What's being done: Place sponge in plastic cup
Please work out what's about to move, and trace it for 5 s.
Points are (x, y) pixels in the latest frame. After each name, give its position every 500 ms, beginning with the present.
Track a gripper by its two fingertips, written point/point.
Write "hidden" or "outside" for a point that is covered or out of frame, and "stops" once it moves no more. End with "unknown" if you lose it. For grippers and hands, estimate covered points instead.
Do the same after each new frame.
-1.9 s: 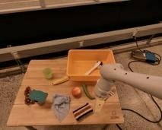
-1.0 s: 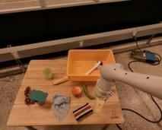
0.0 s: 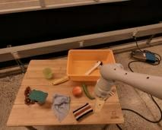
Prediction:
robot's right gripper: (95, 111)/(91, 94) (95, 111)/(91, 94) (90, 107)/(88, 89) (77, 99)/(74, 81) (62, 100)/(60, 81) (51, 102)/(48, 83) (51, 102)/(48, 83) (45, 102)/(42, 83) (39, 103)/(36, 84) (35, 106)/(33, 88) (34, 107)/(33, 89)

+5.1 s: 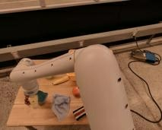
green sponge: (38, 96) (38, 96) (39, 97) (39, 94) (39, 89) (42, 80) (44, 76) (44, 76) (44, 72) (45, 69) (44, 68)
robot's right gripper: (34, 107)/(33, 90) (36, 107)/(36, 90) (37, 101)/(37, 95) (37, 96)/(37, 95) (37, 88)/(37, 87) (40, 79)/(40, 78) (41, 76)/(41, 75) (42, 76)/(41, 75) (43, 70)/(43, 69) (42, 69)/(42, 68) (41, 68)/(41, 67)

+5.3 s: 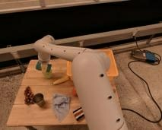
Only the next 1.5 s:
green sponge: (44, 67) (43, 67) (43, 68) (44, 70)
robot's right gripper: (42, 66)/(41, 65) (41, 70)/(40, 61) (41, 75)/(40, 61) (42, 75)/(41, 61)

